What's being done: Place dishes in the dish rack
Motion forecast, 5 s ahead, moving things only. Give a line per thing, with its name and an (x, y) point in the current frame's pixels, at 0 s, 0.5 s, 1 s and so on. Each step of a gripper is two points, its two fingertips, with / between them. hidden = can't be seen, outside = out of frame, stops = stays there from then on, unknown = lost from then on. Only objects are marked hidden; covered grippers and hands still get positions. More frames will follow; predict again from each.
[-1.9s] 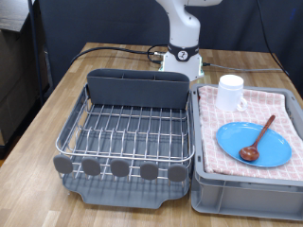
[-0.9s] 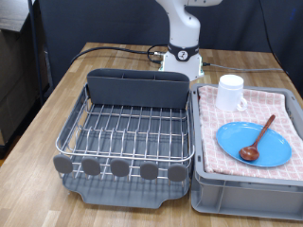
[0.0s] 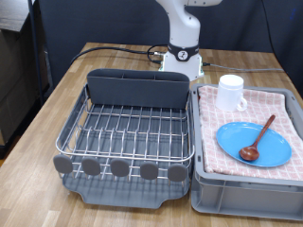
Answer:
brown wooden spoon: (257, 141) (257, 141) (257, 141) (257, 141) (257, 141) (257, 141) (257, 141) (257, 141) (257, 141) (261, 141) (267, 137)
gripper: outside outside (258, 27)/(297, 34) (265, 66)/(301, 73) (265, 75)/(301, 83) (263, 98)/(298, 107) (255, 117)/(289, 127) (251, 125)/(284, 136) (250, 129)/(282, 140) (259, 133)/(271, 137) (268, 132)/(272, 133)

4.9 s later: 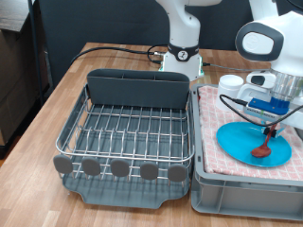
brown wooden spoon: (267, 141) (269, 122) (271, 104) (249, 97) (223, 77) (211, 70) (197, 63) (188, 59) (181, 56) (175, 59) (173, 60)
gripper: (266, 134)/(270, 135) (271, 120)/(275, 122) (272, 100)/(275, 101) (257, 93)/(260, 95) (236, 78)/(238, 80) (223, 72)/(224, 74) (206, 64)/(207, 66) (198, 58)/(198, 60) (191, 56)/(191, 58) (185, 58)/(185, 60) (183, 59)/(183, 60)

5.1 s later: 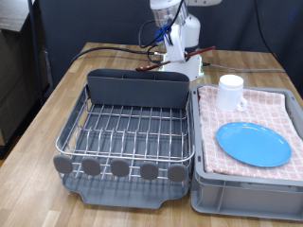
brown wooden spoon: (173, 60) (167, 65) (162, 69) (156, 71) (150, 81) stops
gripper: (183, 59)/(183, 61) (179, 63)/(179, 64) (171, 66)/(171, 68) (166, 68)/(165, 69) (162, 69)/(161, 74) (161, 66)/(158, 80) (162, 65)/(158, 80) (169, 54)/(165, 68) (173, 45)/(171, 59) (183, 38)/(190, 52) (210, 38)/(227, 52)

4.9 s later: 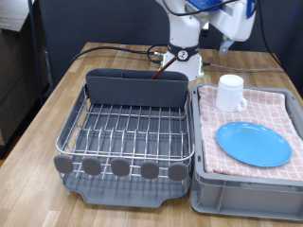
gripper: (204, 37)/(219, 52) (237, 42)/(259, 56) (248, 62)/(273, 74) (241, 82)/(264, 91) (236, 85)/(262, 93) (229, 91)/(254, 99) (223, 101)/(247, 108) (222, 104)/(246, 111) (219, 111)/(244, 117) (221, 118)/(245, 124) (222, 123)/(246, 129)

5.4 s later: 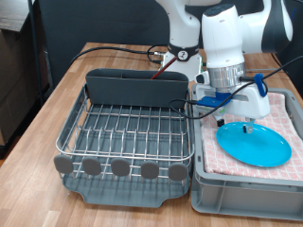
blue plate: (254, 144) (261, 148) (264, 152) (262, 152) (260, 147) (257, 139) (257, 124) (235, 109) (208, 94) (170, 80) (132, 67)
gripper: (222, 125)/(247, 131) (230, 128)/(238, 130) (234, 131)/(235, 132) (231, 131)/(232, 131) (231, 122)/(231, 122) (230, 111)/(231, 111) (231, 94)/(232, 94) (231, 87)/(231, 87) (193, 59)/(194, 60) (169, 42)/(170, 43) (128, 29)/(128, 29)

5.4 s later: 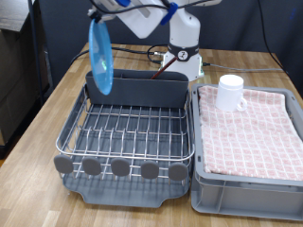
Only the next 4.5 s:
blue plate: (101, 56) (97, 63) (93, 71) (89, 82) (89, 90) (90, 96) (92, 101) (94, 105) (97, 108) (100, 112)
gripper: (90, 19)/(90, 20) (87, 22)/(87, 23) (81, 36)/(82, 37) (76, 49)/(76, 49) (76, 60)/(77, 60) (80, 68)/(80, 69) (81, 70)/(81, 71) (84, 74)/(84, 74) (87, 78)/(88, 78) (91, 81)/(91, 82)

